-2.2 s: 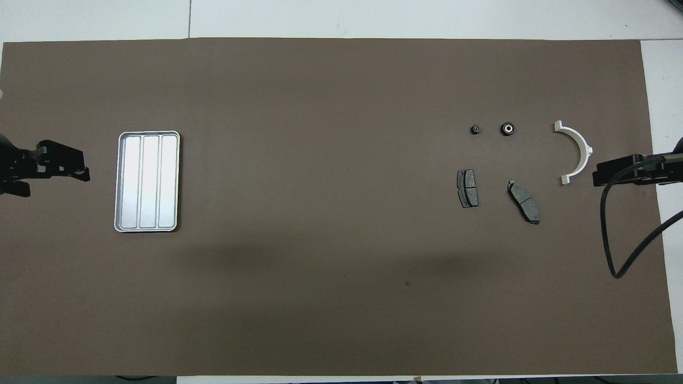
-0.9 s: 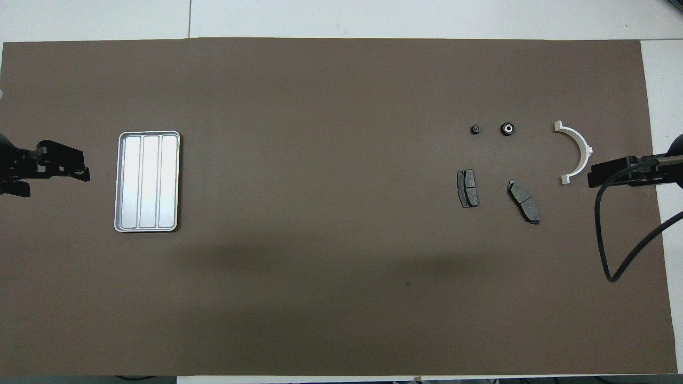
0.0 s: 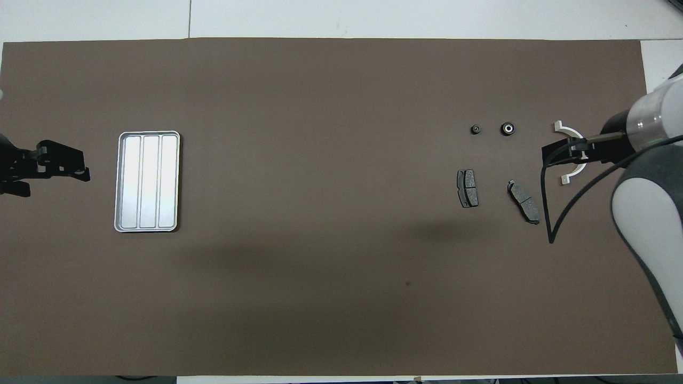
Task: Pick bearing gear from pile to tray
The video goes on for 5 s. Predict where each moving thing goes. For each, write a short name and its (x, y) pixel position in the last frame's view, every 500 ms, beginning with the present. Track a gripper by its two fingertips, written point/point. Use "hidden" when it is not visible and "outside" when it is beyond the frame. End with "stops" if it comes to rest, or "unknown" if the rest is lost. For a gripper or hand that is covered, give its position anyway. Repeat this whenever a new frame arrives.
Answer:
robot's right gripper: (575, 146)/(525, 150) (523, 141)/(481, 142) (502, 140)/(464, 139) (497, 133)/(462, 132) (494, 127)/(464, 125) (494, 128)/(464, 126) (491, 131)/(467, 129) (482, 130)/(473, 129) (496, 129)/(486, 129) (454, 153)/(441, 151) (334, 201)/(324, 195)

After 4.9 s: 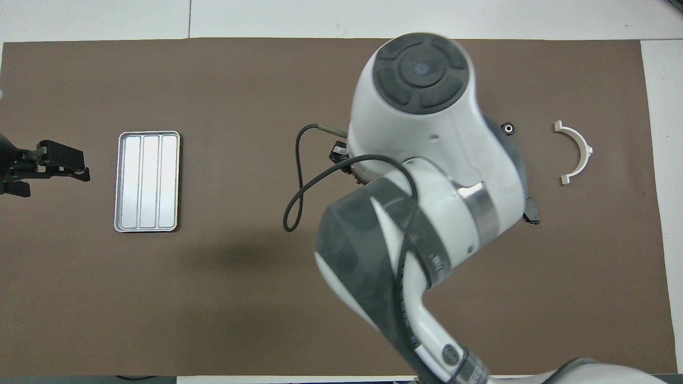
robot's left gripper: (82, 174)/(25, 189) (82, 174)/(25, 189) (82, 174)/(25, 189) (82, 174)/(25, 189) (82, 174)/(25, 189) (82, 174)/(25, 189) (84, 174)/(27, 189) (104, 169)/(49, 181) (197, 169)/(147, 180) (298, 177)/(258, 184) (313, 184)/(276, 189)
robot's right gripper: (356, 193)/(345, 187) (312, 205)/(303, 198) (298, 202)/(291, 196) (302, 201)/(295, 195) (325, 204)/(300, 182) (420, 147)/(376, 136) (531, 111)/(488, 115) (537, 122)/(498, 123) (534, 124)/(498, 126) (531, 127)/(495, 128) (525, 132)/(494, 132)

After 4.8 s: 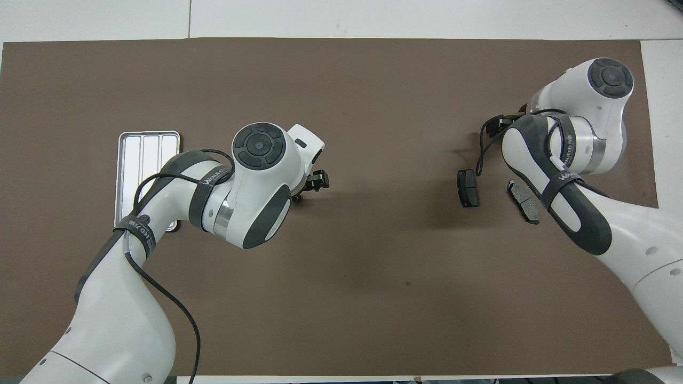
small black bearing gear: (297, 198) hidden hidden hidden hidden hidden hidden hidden hidden (146, 207) (146, 207)
robot's left gripper: (313, 185)/(275, 191) (311, 189)/(280, 194) (309, 193)/(283, 197) (309, 194)/(286, 198) (306, 195)/(290, 198) (293, 194)/(284, 196) (212, 196)/(202, 196) (168, 196)/(159, 196) (149, 197)/(140, 197) (147, 203)/(137, 203) (148, 204)/(138, 204)
robot's right gripper: (528, 132)/(493, 132) (518, 130)/(502, 130) (517, 130)/(504, 130) (530, 126)/(515, 127) (545, 131)/(527, 133) (534, 136)/(516, 137) (516, 141)/(498, 139) (397, 179)/(381, 172) (333, 200)/(320, 192) (318, 204)/(307, 196) (321, 203)/(304, 192)

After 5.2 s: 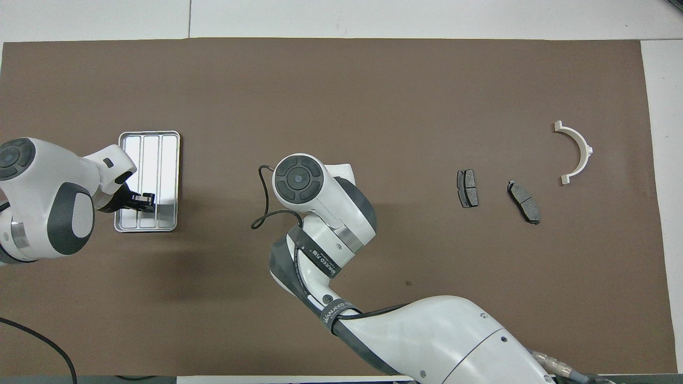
robot's left gripper: (148, 205)/(139, 204) (160, 190)/(133, 191) (249, 179)/(223, 186) (302, 186)/(280, 194) (321, 193)/(299, 202) (320, 196)/(302, 203) (318, 195)/(300, 202) (319, 195)/(301, 203) (317, 192)/(305, 197) (261, 173)/(248, 177) (169, 161)/(154, 163)
robot's right gripper: (328, 205)/(302, 187) (366, 170)/(333, 148) (416, 145)/(378, 130) (509, 117)/(465, 113) (582, 117)/(531, 121) (638, 143)/(578, 150) (663, 179)/(601, 184) (642, 172)/(584, 177) (647, 164)/(588, 168) (646, 159)/(587, 163) (644, 159)/(585, 163)

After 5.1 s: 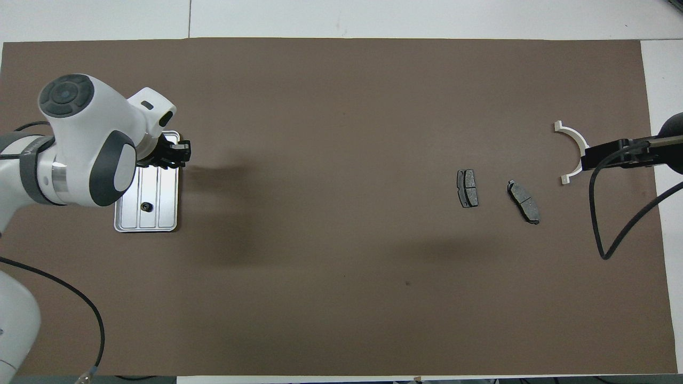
robot's left gripper: (163, 160)/(149, 163) (156, 162)/(142, 165) (155, 164)/(142, 167) (156, 165)/(142, 167) (150, 160)/(128, 164) (112, 154)/(65, 163) (88, 178)/(32, 187) (93, 177)/(38, 186) (92, 169)/(36, 178) (89, 166)/(33, 174) (87, 165)/(30, 174)

